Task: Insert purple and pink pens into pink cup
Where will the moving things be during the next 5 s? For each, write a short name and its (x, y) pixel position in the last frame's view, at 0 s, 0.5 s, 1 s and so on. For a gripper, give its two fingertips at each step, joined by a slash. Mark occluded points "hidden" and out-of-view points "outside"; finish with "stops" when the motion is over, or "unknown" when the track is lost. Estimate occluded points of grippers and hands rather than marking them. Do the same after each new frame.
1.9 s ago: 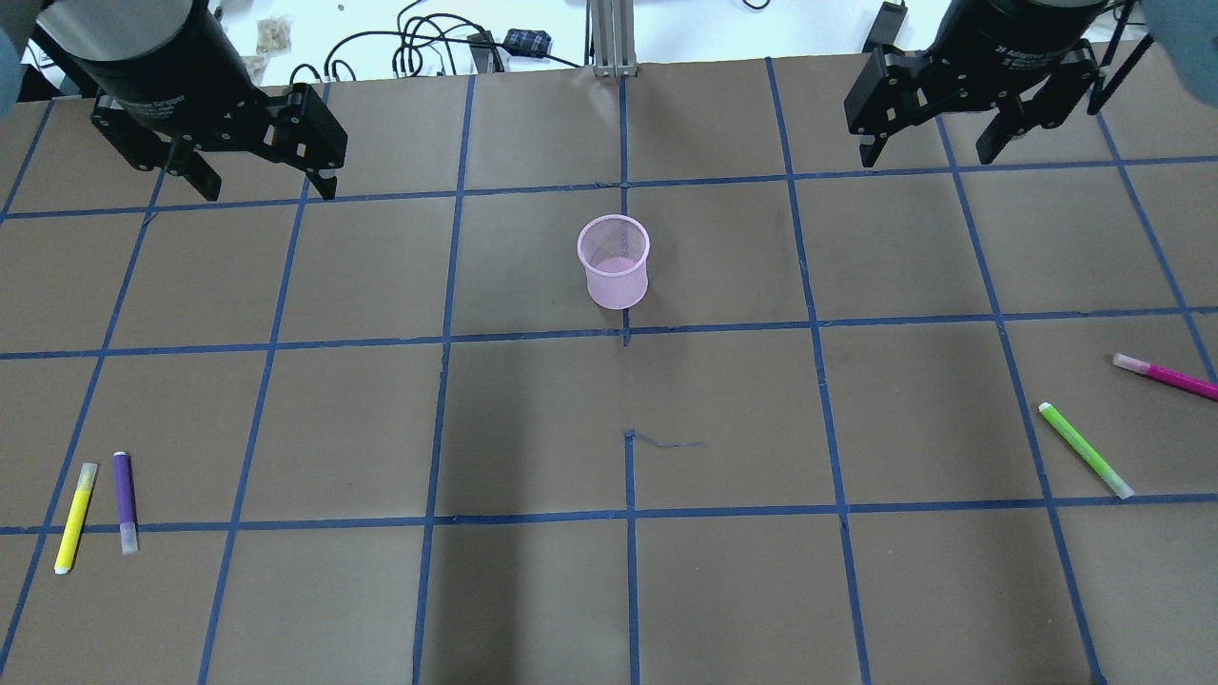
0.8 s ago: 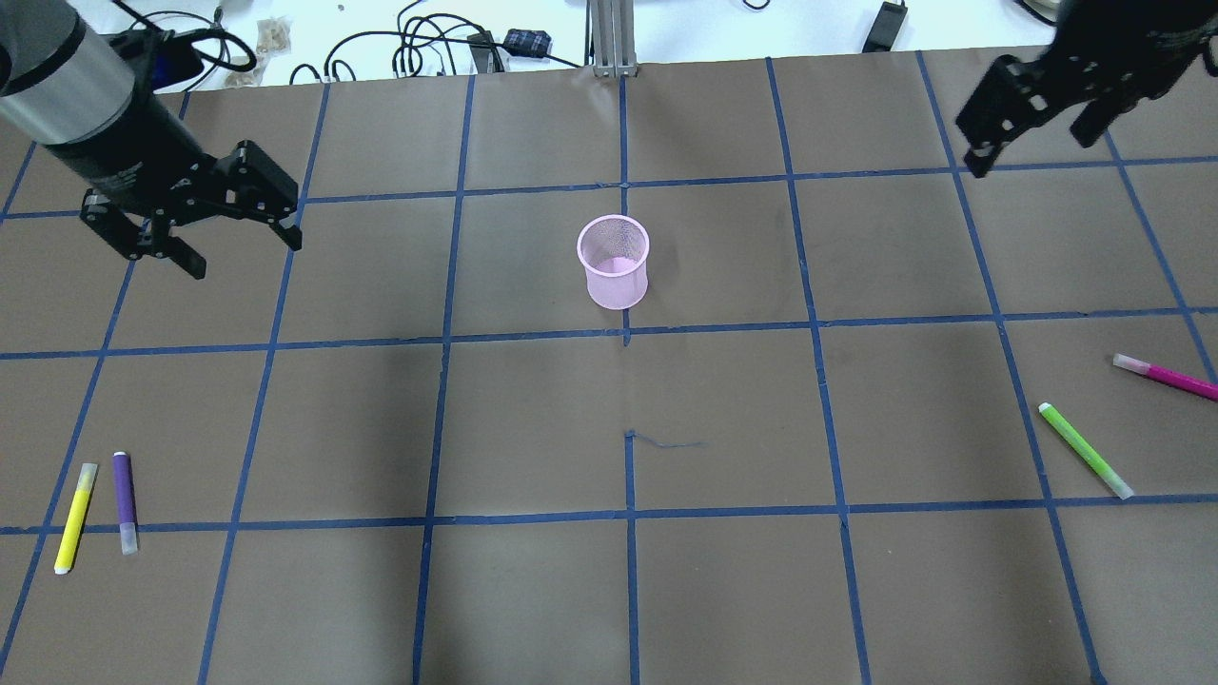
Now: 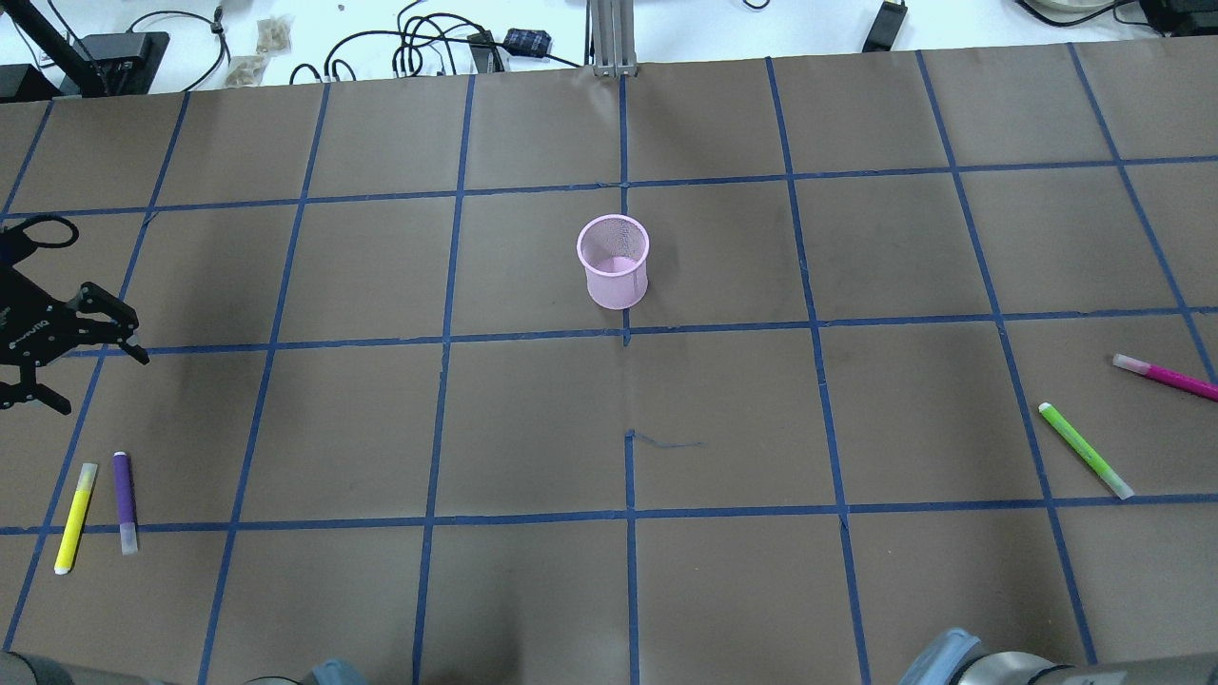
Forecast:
purple pen: (126, 502) (126, 502) (126, 502) (126, 502) (126, 502) (126, 502) (127, 502) (135, 499) (140, 493) (136, 486) (126, 474)
pink pen: (1174, 379) (1174, 379) (1174, 379) (1174, 379) (1174, 379) (1174, 379) (1174, 379) (1175, 381) (1185, 378) (1206, 318) (1160, 244)
robot's left gripper: (98, 413)/(166, 368) (106, 455)/(164, 410) (123, 462)/(176, 422) (130, 464)/(179, 428) (124, 474)/(169, 443) (135, 478)/(174, 451) (140, 476)/(170, 454) (150, 471)/(163, 462) (149, 470)/(160, 462) (143, 463)/(155, 455) (132, 448)/(143, 441)

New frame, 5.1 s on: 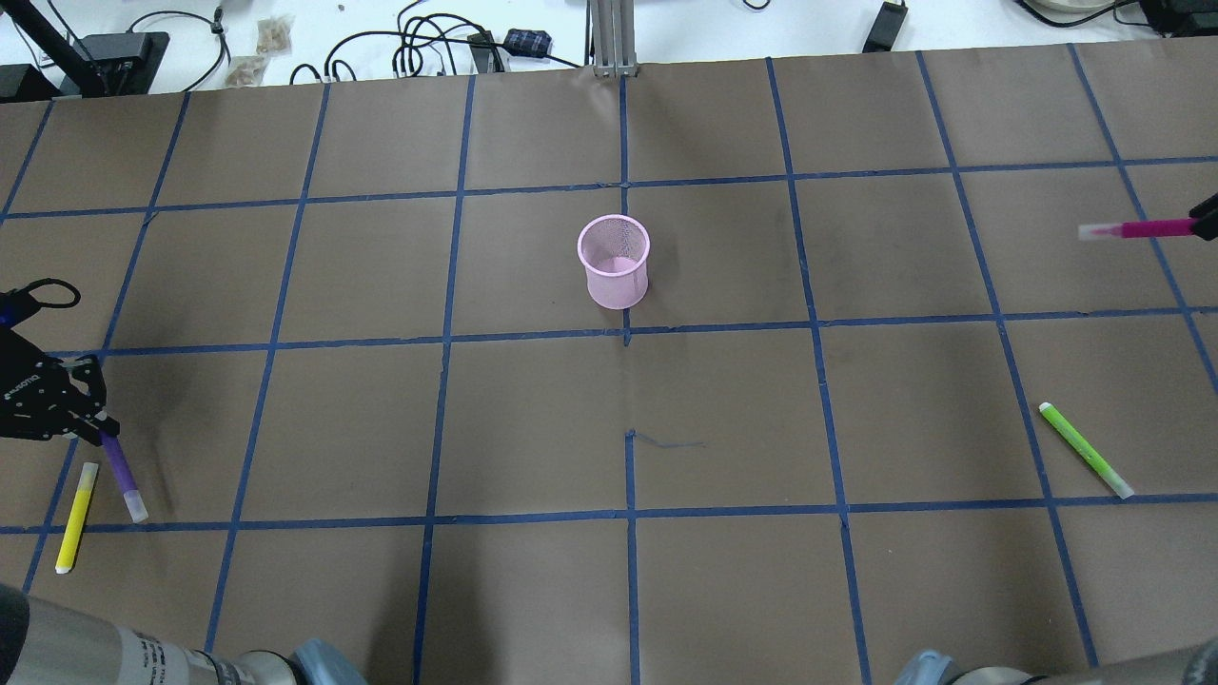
purple pen: (124, 472) (110, 436) (118, 401) (135, 373) (149, 362) (168, 347) (245, 304) (340, 254) (441, 210) (547, 191) (582, 199)
pink pen: (1149, 228) (991, 192) (787, 201) (662, 232) (628, 247) (627, 250) (622, 254) (617, 258) stops
robot's left gripper: (128, 444)/(140, 437) (113, 407)/(125, 400) (121, 371)/(134, 365) (141, 336)/(153, 331) (151, 333)/(162, 327) (183, 304)/(195, 299) (207, 279)/(219, 273) (296, 212)/(310, 208) (433, 164)/(448, 161) (538, 148)/(553, 144) (571, 156)/(585, 153)
robot's right gripper: (1216, 224)/outside (1021, 191)/(1033, 182) (798, 204)/(812, 195) (656, 245)/(669, 237) (643, 254)/(654, 245) (638, 257)/(657, 242) (636, 236)/(693, 190) (757, 173)/(834, 133) (833, 145)/(934, 121) (823, 171)/(928, 160) (819, 175)/(923, 165)

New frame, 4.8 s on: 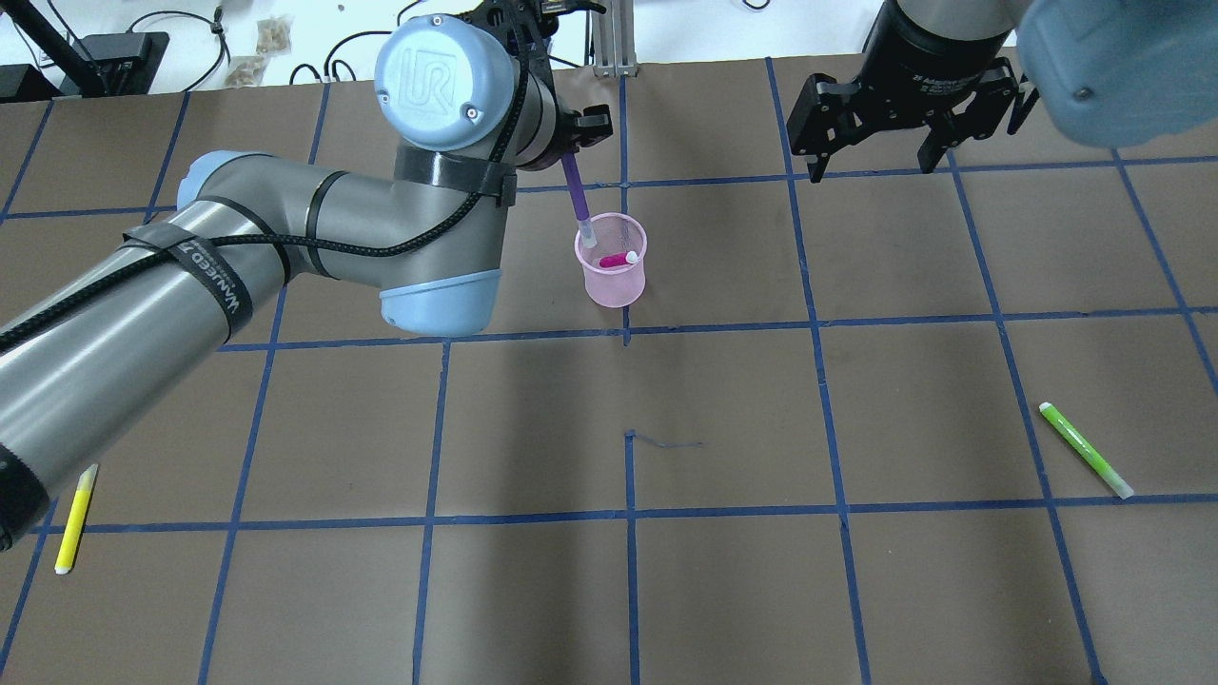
purple pen: (579, 196) (587, 205) (591, 215) (594, 224) (597, 232) (602, 243) stops
robot's left gripper: (565, 153)/(580, 150) (577, 163)/(591, 160) (583, 171)/(596, 169) (586, 185)/(599, 182) (590, 195)/(603, 193) (585, 200)/(612, 196) (561, 187)/(612, 178) (441, 212)/(516, 209) (317, 216)/(405, 218) (286, 207)/(381, 206) (272, 198)/(367, 201)

